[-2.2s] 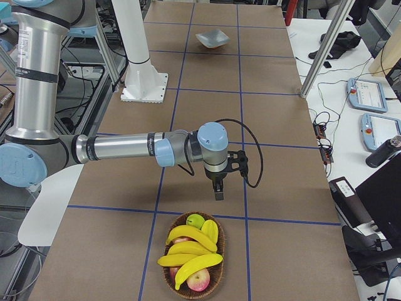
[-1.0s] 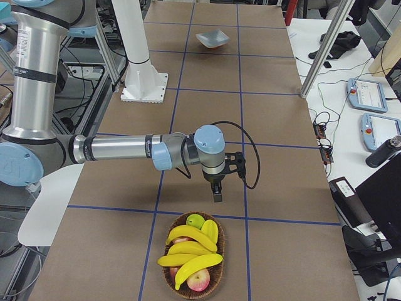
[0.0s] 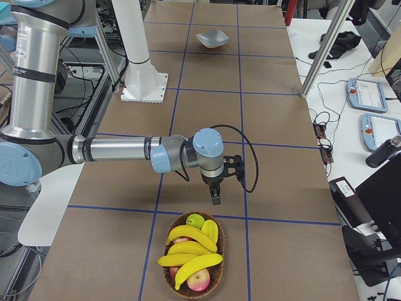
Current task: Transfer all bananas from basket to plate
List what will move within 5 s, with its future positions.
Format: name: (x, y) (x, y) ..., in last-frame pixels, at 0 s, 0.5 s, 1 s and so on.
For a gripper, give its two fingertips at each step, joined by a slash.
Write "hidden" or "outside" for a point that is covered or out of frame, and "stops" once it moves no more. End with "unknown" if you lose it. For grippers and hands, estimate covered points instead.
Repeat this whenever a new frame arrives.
robot's right gripper: (214, 180)/(217, 201) (211, 186)/(213, 207) (202, 195)/(203, 216) (186, 206)/(187, 227) (179, 217)/(181, 236) (178, 216)/(178, 234) (178, 219)/(176, 237) (179, 219)/(178, 237) (179, 222)/(179, 239) (179, 224)/(179, 240) (179, 226)/(179, 240)

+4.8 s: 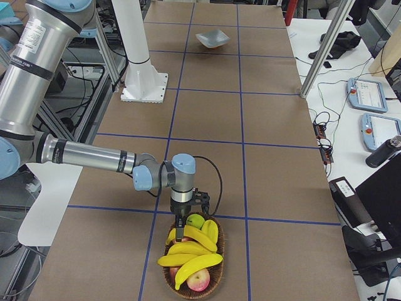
curved yellow banana: (192, 235) (193, 235) (196, 233) (202, 227) (215, 207) (230, 175) (241, 139) (251, 108) (254, 90) (248, 77) (242, 64)
robot's left gripper: outside outside outside outside outside outside (229, 0)/(231, 2) (233, 11)/(236, 13) (236, 19)/(240, 19) (234, 27)/(240, 27) (229, 34)/(237, 32)
robot's right gripper: (179, 225)/(179, 240) (179, 229)/(179, 239) (181, 227)/(181, 235) (185, 223)/(186, 231) (197, 205)/(198, 214) (215, 171)/(216, 179) (230, 132)/(229, 140) (239, 97)/(237, 105) (242, 82)/(240, 90) (237, 65)/(235, 73) (227, 51)/(226, 59)

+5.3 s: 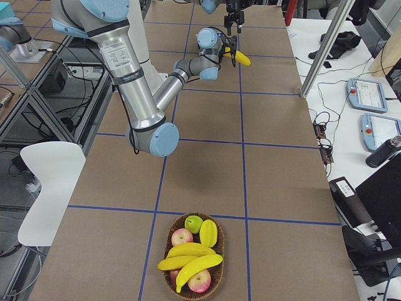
curved yellow banana: (237, 56) (233, 54) (230, 51) (230, 47) (230, 43) (229, 41) (229, 41) (228, 41) (226, 40) (224, 39) (220, 37)
robot's left gripper: (228, 37)/(237, 35) (231, 40)/(240, 38) (231, 41)/(240, 37) (229, 42)/(239, 35) (227, 44)/(236, 36) (224, 45)/(234, 38) (223, 45)/(232, 39) (223, 46)/(231, 39) (224, 46)/(229, 42) (223, 46)/(227, 42) (221, 44)/(225, 41)
robot's right gripper: (222, 48)/(222, 56) (215, 50)/(216, 58) (212, 45)/(214, 52) (213, 38)/(215, 46) (212, 36)/(214, 44) (212, 35)/(214, 43) (212, 35)/(214, 43) (211, 34)/(213, 42) (211, 34)/(212, 42) (210, 30)/(213, 47) (211, 46)/(215, 63)

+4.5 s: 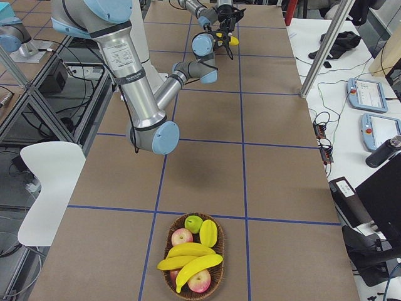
curved yellow banana: (224, 39) (220, 37) (218, 35) (217, 34) (215, 33) (213, 32) (212, 31) (211, 31) (212, 34) (214, 36) (214, 37)
robot's left gripper: (223, 46)/(227, 43) (221, 44)/(225, 41) (220, 41)/(223, 40) (214, 37)/(216, 37) (212, 36)/(214, 37) (213, 35)/(215, 36) (212, 35)/(215, 36) (212, 35)/(214, 36) (210, 33)/(215, 36) (211, 31)/(216, 34) (213, 26)/(219, 28)
robot's right gripper: (210, 30)/(213, 47) (211, 45)/(214, 62) (220, 67)/(222, 84) (228, 82)/(229, 99) (229, 84)/(230, 102) (230, 85)/(230, 102) (230, 85)/(230, 103) (230, 84)/(230, 102) (231, 82)/(231, 100) (233, 86)/(233, 104) (244, 118)/(245, 137)

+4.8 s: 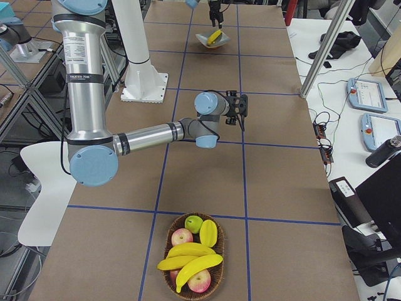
long yellow banana: (197, 268) (197, 268) (197, 268) (197, 268) (197, 268) (197, 268) (197, 268) (197, 268) (197, 267) (197, 266) (221, 237)
robot's right gripper: (238, 100)/(238, 118) (248, 141)/(249, 161) (241, 183)/(245, 205) (219, 223)/(228, 247) (197, 247)/(209, 271) (186, 255)/(200, 277) (183, 258)/(196, 278) (181, 261)/(193, 279) (181, 263)/(191, 279) (186, 265)/(193, 275) (198, 260)/(205, 270)

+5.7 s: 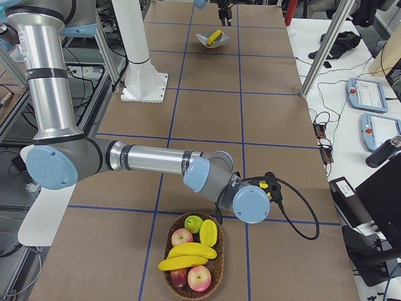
long yellow banana: (256, 194) hidden hidden hidden (250, 73) (245, 66) (240, 59) (235, 52) (230, 45) (228, 40) (228, 38)
robot's left gripper: (222, 27)/(228, 27) (231, 30)/(238, 28) (235, 34)/(243, 31) (233, 37)/(241, 34) (231, 40)/(240, 37) (230, 41)/(239, 38) (229, 42)/(239, 38) (230, 41)/(241, 36) (230, 39)/(241, 33) stops
robot's right gripper: (237, 185)/(241, 195) (243, 127)/(244, 136) (242, 95)/(244, 103) (243, 77)/(245, 86) (244, 67)/(246, 75) (241, 63)/(242, 70) (235, 53)/(235, 60) (228, 45)/(228, 52) (221, 37)/(222, 46) (218, 33)/(219, 41) (217, 31)/(218, 40)

